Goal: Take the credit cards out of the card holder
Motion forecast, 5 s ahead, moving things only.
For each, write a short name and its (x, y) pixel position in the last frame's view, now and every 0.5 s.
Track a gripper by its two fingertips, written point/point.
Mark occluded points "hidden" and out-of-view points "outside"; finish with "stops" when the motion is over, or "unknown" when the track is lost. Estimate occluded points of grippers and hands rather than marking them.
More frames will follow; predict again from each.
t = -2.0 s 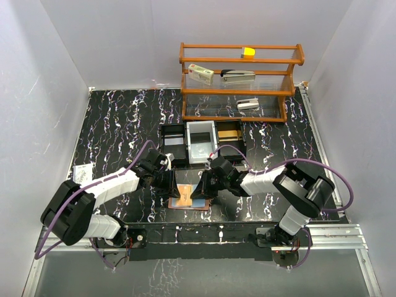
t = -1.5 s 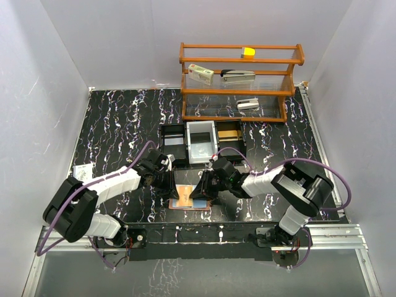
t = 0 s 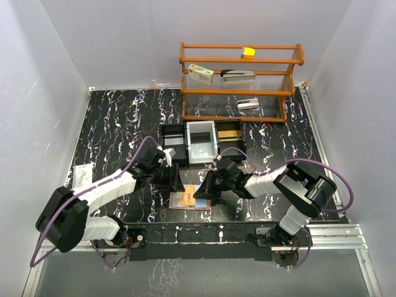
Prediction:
robot's left gripper: (177, 191)/(184, 190) (180, 194)/(183, 194) (180, 194)/(182, 194) stops

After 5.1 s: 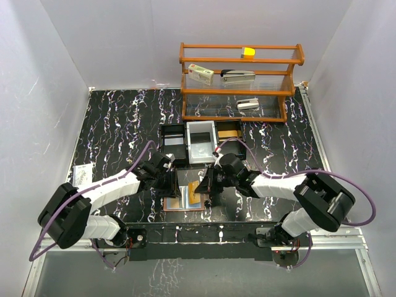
orange credit card: (194, 192) (194, 181) (193, 184) (210, 162) (229, 143) (224, 137) hidden hidden hidden hidden hidden
robot's left gripper: (175, 196)/(180, 196) (168, 190)/(179, 189) (156, 177)/(176, 176) (134, 165)/(158, 162) (127, 167)/(151, 165) (129, 165)/(152, 164) stops
robot's right gripper: (195, 191)/(196, 191) (195, 180)/(196, 180) (194, 184)/(195, 183) (211, 165)/(212, 164) (231, 147)/(232, 146) (227, 138)/(228, 137) (227, 138)/(227, 136) (227, 133)/(228, 132) (226, 133)/(227, 132) (225, 138)/(227, 132) (225, 139)/(227, 131)

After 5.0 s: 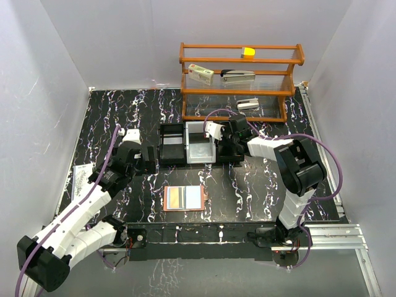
robot's left gripper: (128, 164)/(152, 163) (129, 164)/(153, 164) (130, 165)/(153, 164) (130, 165)/(153, 164) (128, 164)/(152, 163) (127, 164)/(150, 163) (120, 164)/(144, 161) (116, 164)/(141, 159) stops
robot's right gripper: (225, 139)/(227, 131) (225, 140)/(228, 130) (225, 142)/(229, 131) (224, 121)/(237, 108) (230, 124)/(251, 119) (205, 169)/(219, 168) (181, 191)/(194, 189) (171, 195)/(184, 193) stops

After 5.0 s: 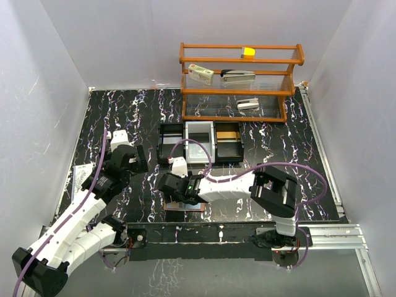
brown card holder: (184, 198) (184, 197) (187, 197) (190, 197) stops
robot's left gripper: (116, 165)/(141, 160) (116, 165)/(141, 160) (117, 165)/(142, 161) (118, 165)/(142, 161) (150, 178)/(169, 174) (158, 189)/(173, 184) (152, 188)/(168, 183) (159, 189)/(173, 185) (169, 189)/(178, 186) (174, 191)/(181, 188) (176, 191)/(181, 189)
robot's right gripper: (169, 195)/(184, 192) (171, 193)/(183, 190) (171, 194)/(181, 191) (174, 194)/(183, 192) (179, 193)/(188, 192) (179, 192)/(190, 191) (179, 192)/(188, 190) (185, 190)/(187, 190) stops

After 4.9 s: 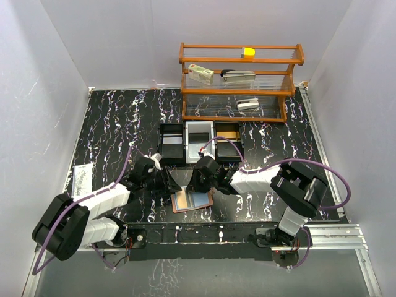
robot's left gripper: (176, 191)/(181, 189) (176, 192)/(179, 191) (177, 193)/(180, 191) (179, 194)/(182, 192) (179, 190)/(184, 188) (160, 185)/(171, 180) (152, 185)/(165, 180) (153, 186)/(166, 180) (166, 191)/(175, 187) (173, 196)/(180, 194) (174, 198)/(179, 197)
robot's right gripper: (187, 189)/(188, 190) (187, 189)/(188, 190) (186, 189)/(189, 189) (187, 189)/(190, 189) (186, 189)/(190, 189) (181, 191)/(194, 190) (180, 193)/(197, 189) (181, 193)/(195, 189) (180, 190)/(193, 189) stops

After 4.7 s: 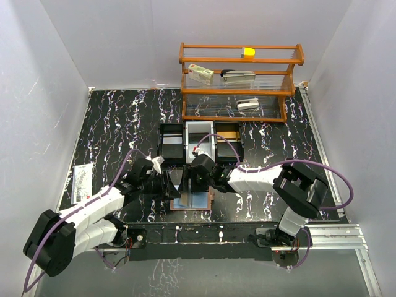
robot's left gripper: (174, 197)/(180, 196) (174, 198)/(179, 197) (173, 199)/(179, 197) (170, 201)/(176, 199) (170, 191)/(179, 189) (178, 190)/(185, 188) (175, 193)/(183, 192) (181, 197)/(186, 197) (183, 201)/(188, 200) (190, 197)/(195, 196) (193, 195)/(201, 195)
robot's right gripper: (179, 191)/(191, 191) (179, 191)/(191, 191) (179, 190)/(191, 191) (179, 190)/(191, 191) (179, 190)/(191, 191) (179, 190)/(191, 191) (179, 190)/(191, 191) (180, 190)/(191, 191) (178, 187)/(192, 189) (187, 178)/(203, 180) (199, 179)/(210, 182)

